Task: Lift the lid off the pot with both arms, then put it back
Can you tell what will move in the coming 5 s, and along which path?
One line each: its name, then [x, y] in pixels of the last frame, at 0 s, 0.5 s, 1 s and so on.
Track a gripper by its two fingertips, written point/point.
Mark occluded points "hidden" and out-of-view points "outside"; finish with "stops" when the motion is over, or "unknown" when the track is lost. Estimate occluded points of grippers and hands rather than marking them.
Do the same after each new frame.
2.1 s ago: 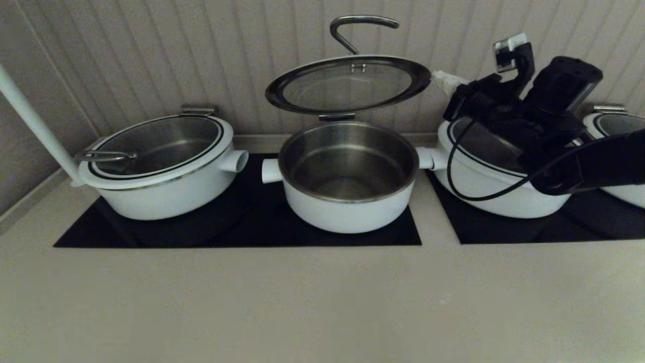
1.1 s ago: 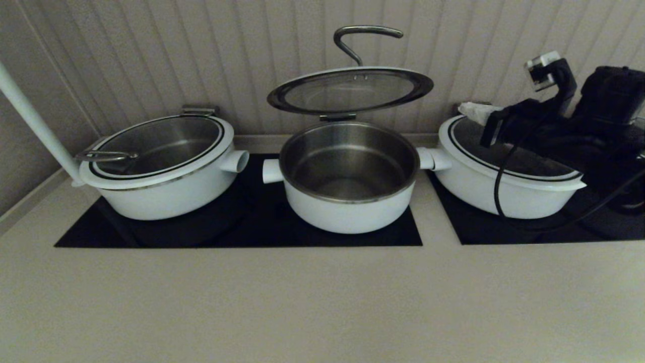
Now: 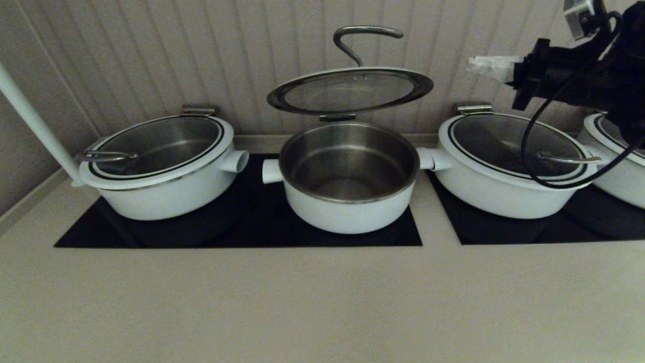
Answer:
hinged glass pot lid with metal handle: [351, 89] [351, 88] [351, 88] [351, 88] [350, 88] [350, 88] [350, 87] [351, 89] [351, 94] [352, 99] [351, 103]
robot's right gripper: [466, 58]/[466, 56] [433, 68]/[433, 67] [427, 62]/[428, 61] [437, 66]/[438, 65] [432, 77]/[433, 76] [430, 78]/[431, 77] [440, 57]/[440, 56] [435, 50]/[435, 49] [415, 65]/[415, 64] [409, 76]/[409, 74] [407, 78]/[408, 76]

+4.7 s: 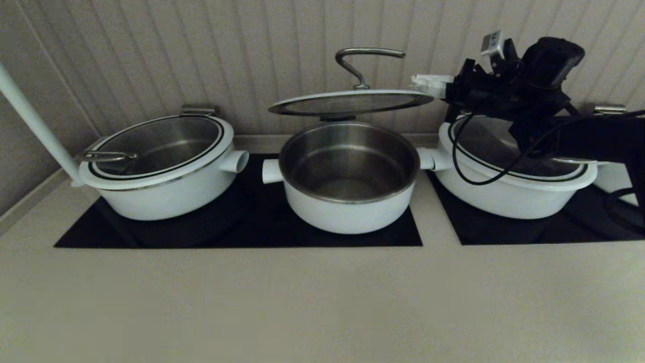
hinged glass pot lid with metal handle: [352, 100] [351, 107] [350, 113] [349, 122] [349, 132] [349, 140] [349, 147] [349, 153] [349, 158] stops
robot's right gripper: [409, 75]/[409, 74] [406, 83]/[407, 82] [408, 96]/[408, 95] [409, 111]/[410, 109] [409, 127]/[410, 125] [408, 140]/[408, 139] [406, 156]/[407, 155] [407, 175]/[407, 174] [406, 180]/[406, 178] stops

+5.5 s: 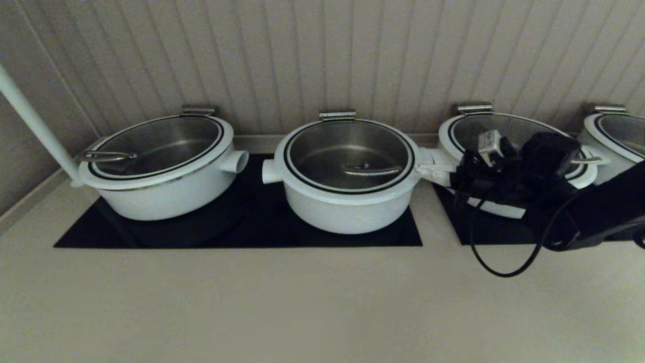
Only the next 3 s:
robot's right gripper: [412, 166]/[413, 164] [433, 126]/[434, 124] [529, 61]/[531, 60] [625, 177]/[628, 177] outside outside outside

